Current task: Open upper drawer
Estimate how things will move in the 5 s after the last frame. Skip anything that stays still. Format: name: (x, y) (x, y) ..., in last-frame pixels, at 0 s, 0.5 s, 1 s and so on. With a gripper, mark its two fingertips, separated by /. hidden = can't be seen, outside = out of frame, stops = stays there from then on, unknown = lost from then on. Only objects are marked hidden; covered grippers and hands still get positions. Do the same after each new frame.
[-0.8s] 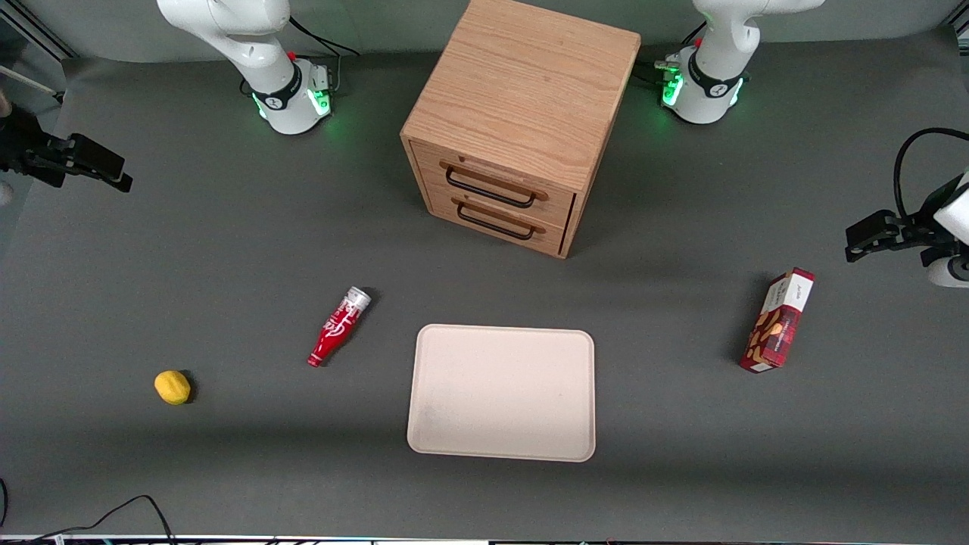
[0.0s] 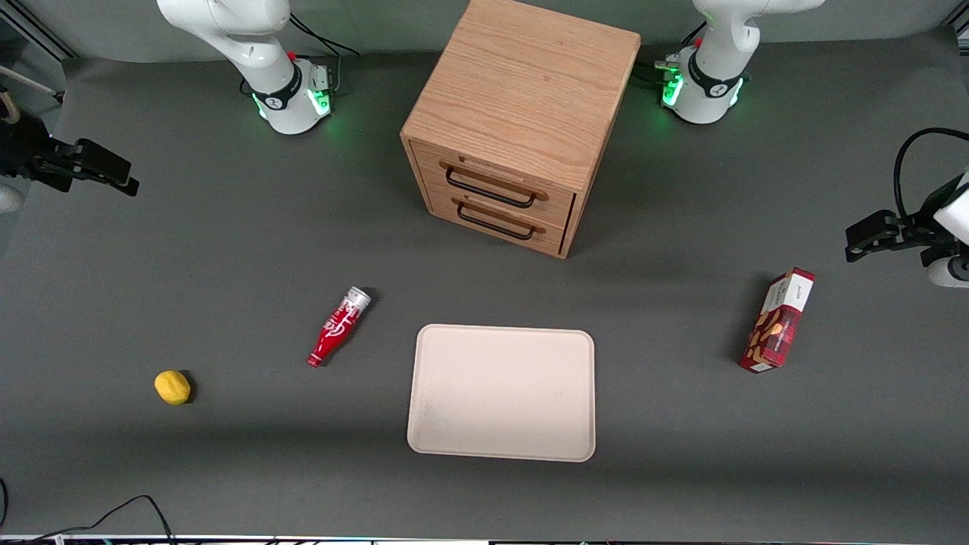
wooden upper drawer with black handle: (515, 127) (515, 127) (515, 127) (515, 127) (515, 127) (515, 127) (515, 127) (515, 127) (509, 140) (502, 157) (495, 172)
gripper: (73, 187)/(135, 190) (153, 205)/(216, 187) (355, 220)/(399, 180) (432, 221)/(466, 182) (454, 226)/(486, 190) (462, 220)/(494, 185) (462, 222)/(493, 188) (462, 224)/(493, 191) (457, 233)/(488, 199) (444, 254)/(478, 223) (434, 273)/(469, 243)

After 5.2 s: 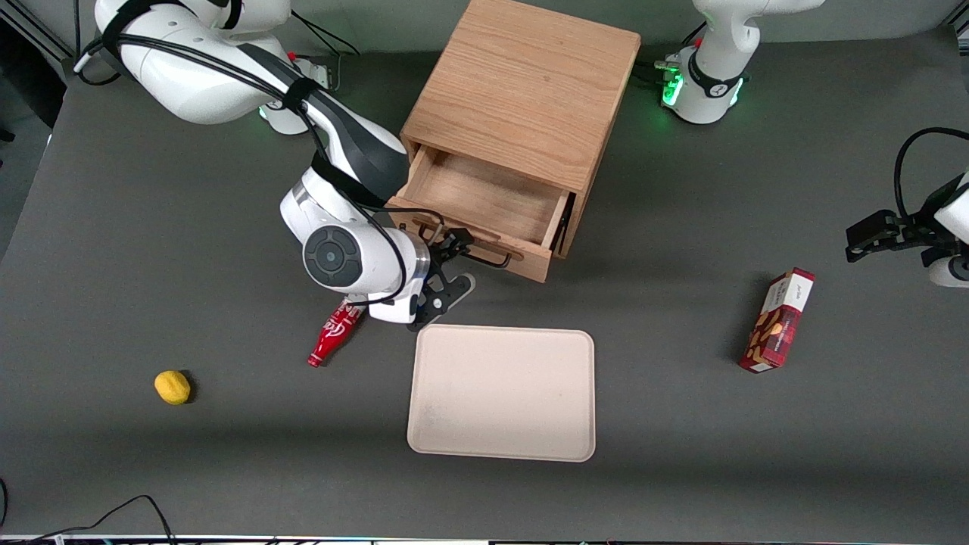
wooden upper drawer with black handle: (492, 180) (486, 194) (480, 208) (476, 216) (473, 224) (469, 232) (468, 236) stops
gripper: (431, 278)/(466, 249) (422, 292)/(457, 263) (414, 305)/(450, 276) (399, 317)/(434, 288) (390, 323)/(425, 294) (392, 331)/(428, 301) (390, 342)/(426, 312) (376, 329)/(417, 291) (288, 255)/(348, 233) (118, 228)/(175, 246) (106, 203)/(159, 227)

